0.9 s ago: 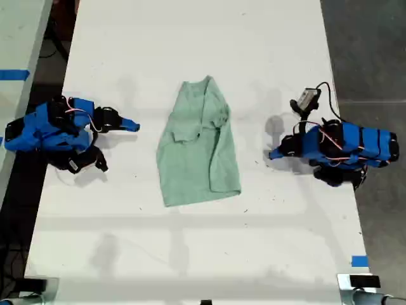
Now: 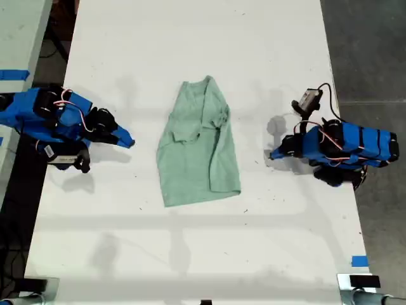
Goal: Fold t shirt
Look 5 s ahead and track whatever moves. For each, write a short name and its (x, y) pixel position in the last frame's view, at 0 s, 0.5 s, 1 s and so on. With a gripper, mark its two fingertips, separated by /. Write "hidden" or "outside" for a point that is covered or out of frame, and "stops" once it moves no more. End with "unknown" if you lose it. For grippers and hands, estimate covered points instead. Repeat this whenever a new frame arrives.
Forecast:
light green t-shirt: (199, 147) (199, 147) (198, 147) (193, 147) (190, 146) (192, 144) stops
robot's left gripper: (133, 145)/(133, 145) (144, 171)/(150, 169) (155, 173)/(162, 171) (164, 173)/(166, 173) (150, 164)/(150, 164) (179, 158)/(179, 158) (189, 159)/(196, 159) (182, 136)/(182, 136) (149, 120)/(149, 120) (141, 135)/(141, 135) (141, 133)/(141, 133)

